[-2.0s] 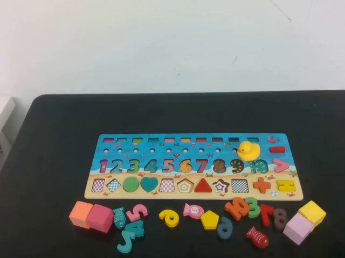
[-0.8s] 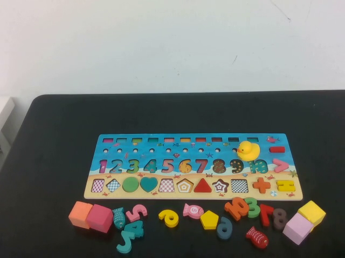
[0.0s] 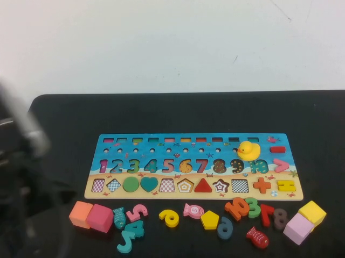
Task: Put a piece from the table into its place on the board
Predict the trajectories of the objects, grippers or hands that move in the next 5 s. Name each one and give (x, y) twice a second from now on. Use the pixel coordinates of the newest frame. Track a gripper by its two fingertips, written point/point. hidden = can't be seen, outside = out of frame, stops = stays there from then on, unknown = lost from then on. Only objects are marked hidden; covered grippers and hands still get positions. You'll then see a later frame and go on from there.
yellow pentagon piece: (210, 220) (210, 220) (210, 220) hidden hidden hidden hidden hidden hidden hidden (184, 182)
robot's left gripper: (74, 196)/(74, 196) (164, 210)/(164, 210) (202, 217)/(204, 240) (215, 213)/(217, 236) (210, 212)/(213, 235) (211, 214)/(214, 236) (214, 218)/(216, 240) (212, 211)/(214, 228) (177, 174)/(183, 188) (185, 167)/(187, 181) (186, 177)/(188, 190)

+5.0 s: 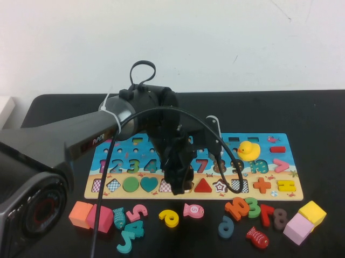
robot's left gripper: (186, 177)/(188, 190) (189, 177)/(190, 190) (190, 177)/(191, 190) (189, 181)/(189, 195) (191, 183)/(191, 197) (191, 180)/(192, 196) (187, 165)/(187, 186) (190, 175)/(190, 175) (195, 189)/(195, 189) (191, 186)/(191, 186) (185, 140)/(185, 140)

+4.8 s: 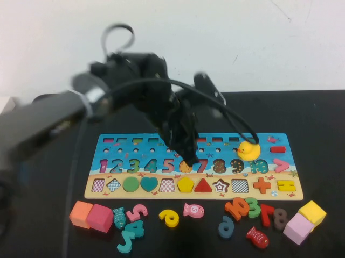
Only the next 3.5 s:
robot's left gripper: (193, 153)/(194, 153) (161, 151)/(161, 151) (97, 205)/(97, 205) (25, 246)/(25, 246) outside outside outside outside

